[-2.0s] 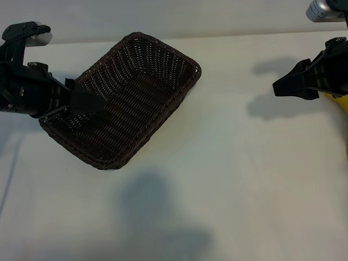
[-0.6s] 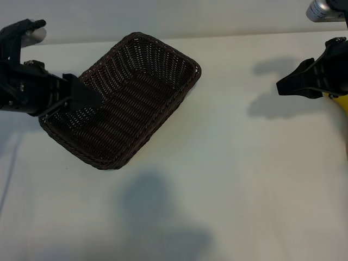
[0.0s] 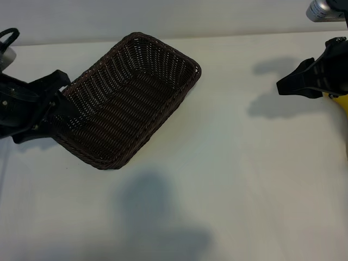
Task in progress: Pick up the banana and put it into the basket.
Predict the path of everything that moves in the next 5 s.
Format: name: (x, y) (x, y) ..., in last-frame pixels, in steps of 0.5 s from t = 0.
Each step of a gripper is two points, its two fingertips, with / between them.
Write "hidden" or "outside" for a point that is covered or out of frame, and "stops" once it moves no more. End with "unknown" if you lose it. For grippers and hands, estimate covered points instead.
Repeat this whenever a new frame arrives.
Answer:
dark brown wicker basket: (121, 101) (121, 101) (121, 101) (121, 101) (121, 101) (122, 100) (122, 100) (126, 98) (130, 96) (135, 93) (145, 89)
robot's left gripper: (52, 129)/(75, 112) (53, 146)/(74, 125) (41, 146)/(64, 125) (44, 151)/(67, 130) (62, 149)/(83, 129) (73, 153)/(93, 134) (70, 153)/(90, 134) (72, 150)/(87, 137) (78, 143)/(84, 137) (78, 135)/(84, 130) (74, 96)/(81, 93)

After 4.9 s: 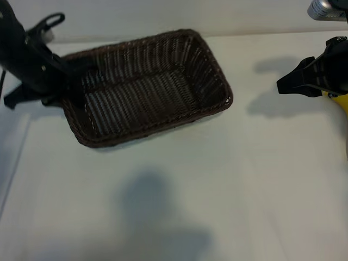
dark brown wicker basket: (145, 89) (145, 92) (155, 95) (162, 100) (165, 105) (166, 107) stops
robot's left gripper: (75, 107)/(81, 103) (74, 88)/(81, 87) (94, 89)/(100, 88) (101, 96)/(107, 95) (106, 104)/(112, 103) (106, 104)/(112, 103) (103, 105)/(115, 103) (91, 101)/(113, 99) (78, 82)/(102, 81) (32, 71)/(60, 74) outside/(17, 70)

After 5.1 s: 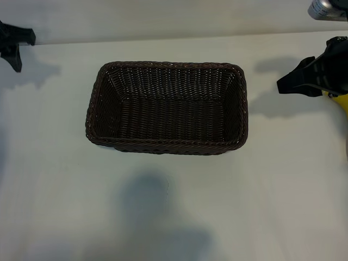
robot's left gripper: outside/(15, 64) outside outside outside outside outside outside stops
robot's right gripper: (281, 88)/(295, 85) (282, 88)/(295, 86) (282, 88)/(295, 86) (282, 88)/(295, 86) (283, 83)/(297, 81) (283, 80)/(298, 78) (301, 81)/(326, 79) (330, 82)/outside outside outside outside

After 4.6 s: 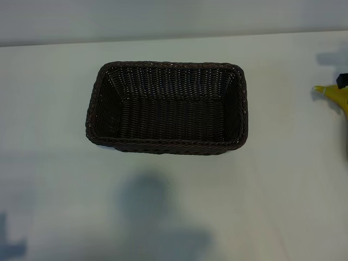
yellow banana: (346, 115) (346, 115) (346, 114) (346, 99) (347, 65) (303, 72) (260, 79) (221, 85) (198, 88) (181, 96) (178, 102)
robot's right gripper: outside outside (347, 123)/outside outside outside (287, 89)/(305, 86) (249, 86)/(263, 75) (222, 91)/(225, 73) (201, 92)/(204, 74) (181, 100)/(183, 84) (178, 106)/(181, 90)

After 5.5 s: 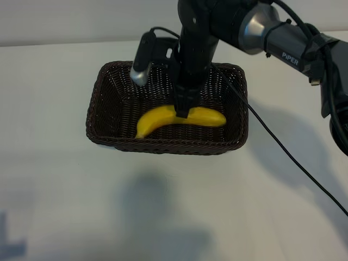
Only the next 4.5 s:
robot's right gripper: (180, 111)/(184, 89) (186, 73)/(196, 51) (239, 39)/(262, 31) (306, 21)/(331, 21) (342, 37)/outside outside outside outside outside outside

